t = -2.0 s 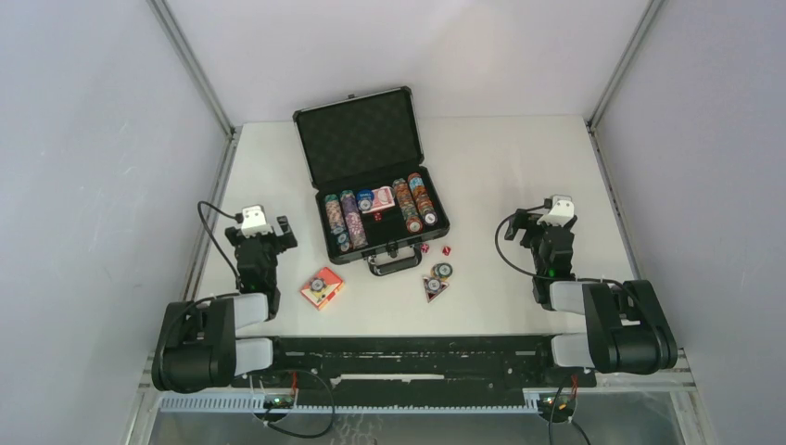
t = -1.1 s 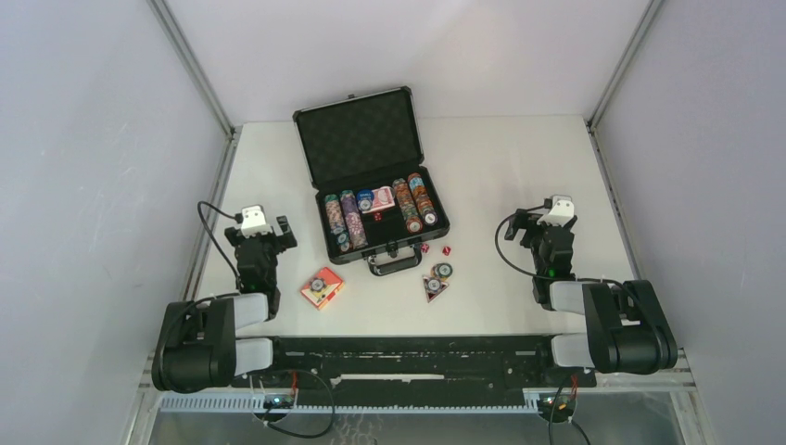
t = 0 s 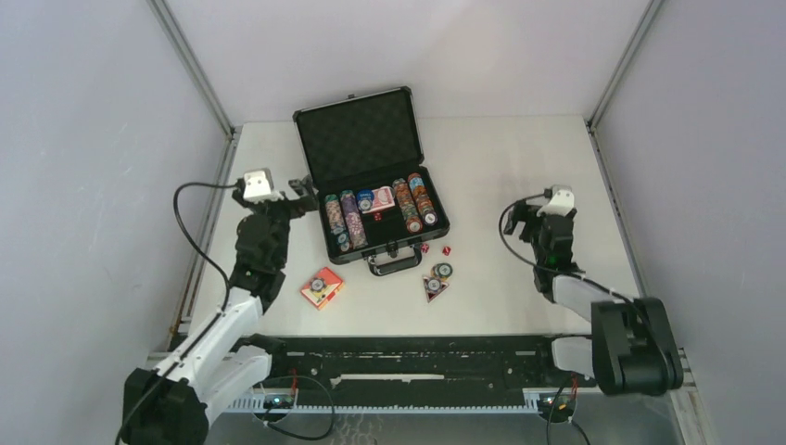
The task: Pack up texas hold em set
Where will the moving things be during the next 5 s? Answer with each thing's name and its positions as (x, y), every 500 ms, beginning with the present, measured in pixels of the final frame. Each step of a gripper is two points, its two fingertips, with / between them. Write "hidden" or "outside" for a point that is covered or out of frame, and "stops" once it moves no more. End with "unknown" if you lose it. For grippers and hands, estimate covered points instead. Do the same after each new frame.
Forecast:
robot's left gripper: (270, 182)/(306, 175) (281, 200)/(317, 187) (286, 230)/(317, 214) (296, 235)/(324, 222) (299, 242)/(327, 230) (300, 243)/(328, 232) stops
robot's right gripper: (511, 212)/(542, 216) (451, 217)/(484, 209) (477, 218)/(487, 218) (441, 233)/(471, 230) (433, 256)/(461, 252) (432, 266)/(457, 262) (428, 269)/(452, 265) (430, 271)/(451, 267) (434, 269)/(448, 267) stops

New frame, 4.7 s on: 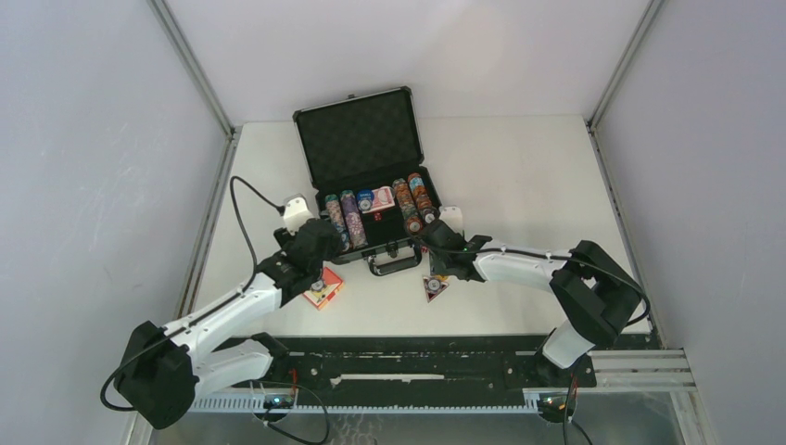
robot's left gripper: (304, 244)/(332, 232) (306, 244)/(333, 233) (307, 245)/(335, 234) (323, 241)/(351, 233) (342, 241)/(369, 235) (371, 243)/(394, 240) (399, 249)/(416, 248) (404, 256)/(419, 255) (411, 264)/(421, 263) (418, 270)/(425, 268) (423, 271)/(424, 270)
robot's right gripper: (437, 265)/(450, 264) (437, 265)/(450, 264) (435, 265)/(448, 263) (431, 263)/(444, 261) (430, 263)/(443, 260) (424, 274)/(437, 268) (416, 278)/(429, 269) stops

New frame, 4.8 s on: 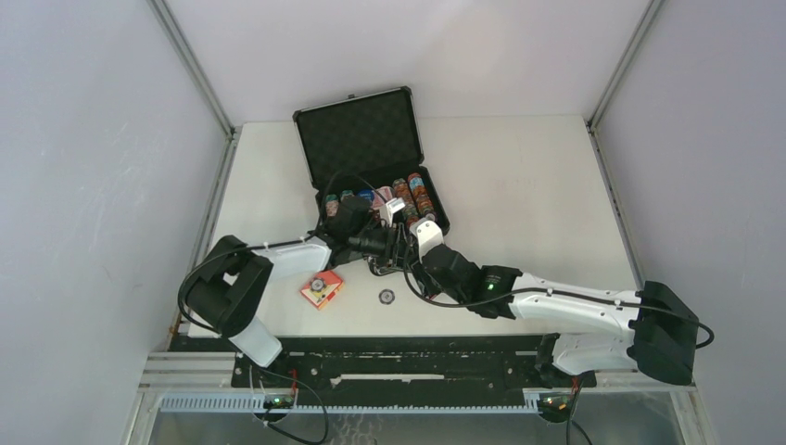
green poker chip: hidden hidden hidden (392, 186) (343, 176) (312, 166) (313, 157) stops
robot's left gripper: (421, 270)/(424, 270) (425, 271)/(425, 271) (425, 238)/(425, 238) (390, 188)/(390, 188) (348, 184)/(348, 184) (317, 166)/(317, 166) (313, 154)/(313, 154) stops
robot's right gripper: (414, 276)/(428, 266) (414, 276)/(428, 265) (432, 247)/(457, 234) (448, 239)/(462, 235) (389, 223)/(394, 220) (335, 239)/(348, 229) (337, 239)/(337, 239) (345, 248)/(345, 248) (344, 245)/(344, 245) (345, 232)/(345, 232) (345, 235)/(345, 235)

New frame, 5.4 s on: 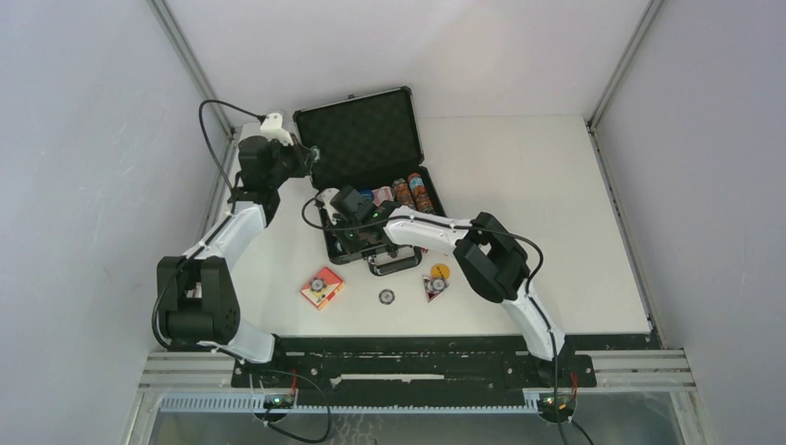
robot's right gripper: (344, 248)/(344, 248) (345, 249)/(345, 249) (342, 238)/(342, 238) (339, 224)/(339, 224) (349, 242)/(349, 242) (344, 251)/(344, 251) (341, 253)/(341, 253) (341, 250)/(341, 250) (343, 245)/(343, 245) (338, 226)/(338, 226) (347, 231)/(347, 231)

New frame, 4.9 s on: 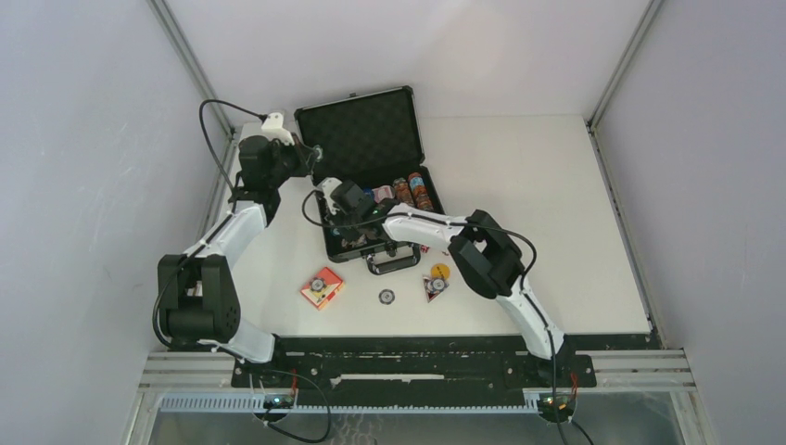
robot's right gripper: (345, 231)/(345, 231) (347, 220)/(347, 219) (345, 240)/(345, 240) (343, 245)/(343, 245) (345, 238)/(345, 238) (343, 244)/(355, 232) (342, 246)/(351, 239) (339, 248)/(349, 240) (336, 236)/(346, 229) (345, 241)/(345, 241) (341, 243)/(341, 243)

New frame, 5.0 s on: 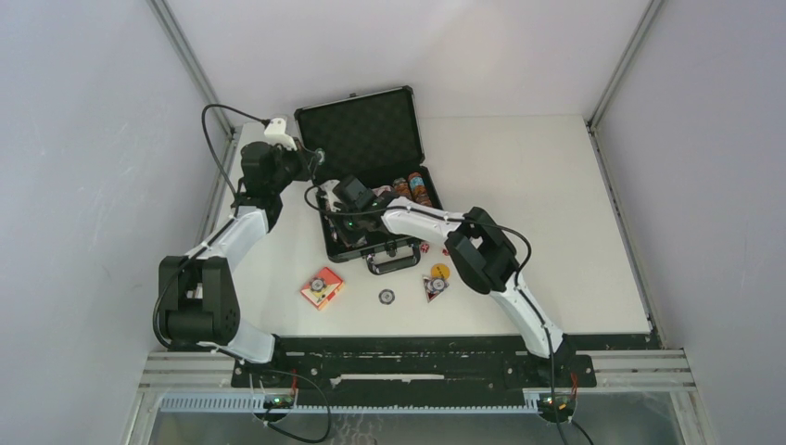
black poker case: (371, 177) (371, 177) (371, 177) (371, 177) (371, 177) (371, 177) (371, 177) (371, 177) (372, 177) (376, 177) (388, 176)
green poker chip: (319, 156) (323, 165) (327, 174) (330, 181) (332, 185) (335, 190) (342, 193) (346, 194) (348, 195) (350, 196) (357, 197)
blue and white poker chip: (338, 232) (338, 231) (338, 230) (338, 230) (338, 230) (338, 230) (338, 230) (338, 230) (341, 231) (348, 233) (366, 236)
robot's left gripper: (319, 155)/(319, 155) (319, 155)/(319, 155) (327, 162)/(327, 162) (332, 186)/(332, 186) (335, 189)/(335, 189) (337, 190)/(337, 190) (341, 190)/(341, 190) (348, 195)/(348, 195) (349, 194)/(349, 194) (349, 194)/(349, 194) (357, 196)/(357, 196)
robot's right gripper: (341, 242)/(341, 242) (340, 234)/(340, 234) (358, 230)/(358, 230) (400, 228)/(404, 227) (445, 203)/(452, 203) (446, 212)/(453, 212) (439, 212)/(451, 211) (436, 217)/(444, 216) (443, 218)/(443, 218) (452, 213)/(452, 213) (469, 207)/(469, 207)

